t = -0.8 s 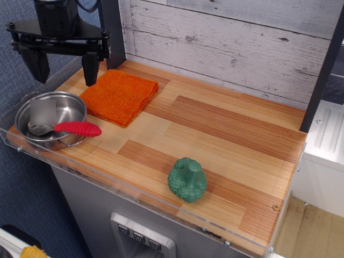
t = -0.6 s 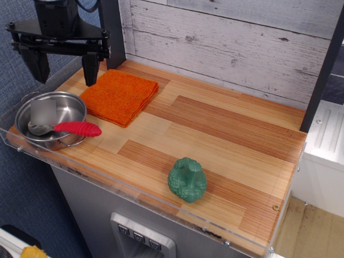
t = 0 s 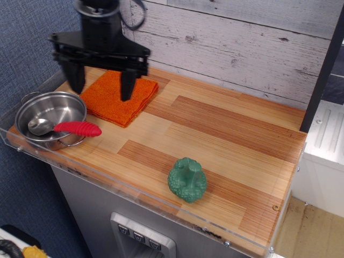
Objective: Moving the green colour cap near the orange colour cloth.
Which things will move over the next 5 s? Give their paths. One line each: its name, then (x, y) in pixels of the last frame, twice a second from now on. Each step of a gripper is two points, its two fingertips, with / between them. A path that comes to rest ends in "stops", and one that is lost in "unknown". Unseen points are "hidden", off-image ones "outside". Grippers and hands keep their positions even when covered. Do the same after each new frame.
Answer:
green toy broccoli: (187, 180) (187, 180) (187, 180) (187, 180) (186, 179) (183, 176) (174, 165) (178, 143) (191, 113) (196, 100) (195, 97)
black gripper: (78, 93)/(125, 101) (143, 118)/(190, 131) (161, 147)/(207, 162) (161, 170)/(206, 185) (164, 177)/(198, 188) (167, 178)/(190, 185) (161, 168)/(183, 174) (166, 145)/(186, 151) (180, 115)/(198, 120) (185, 101)/(202, 105) (183, 100)/(203, 104)

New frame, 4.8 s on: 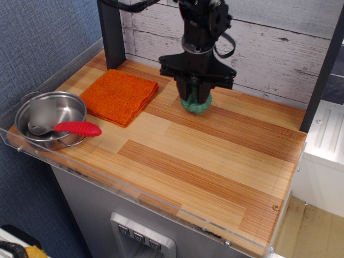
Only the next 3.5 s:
black gripper: (185, 100)/(202, 104) (180, 99)/(204, 104) (174, 98)/(207, 104) (180, 101)/(217, 108) (192, 107)/(234, 114) (207, 113)/(254, 121) (232, 119)/(285, 134) (252, 124)/(311, 144)

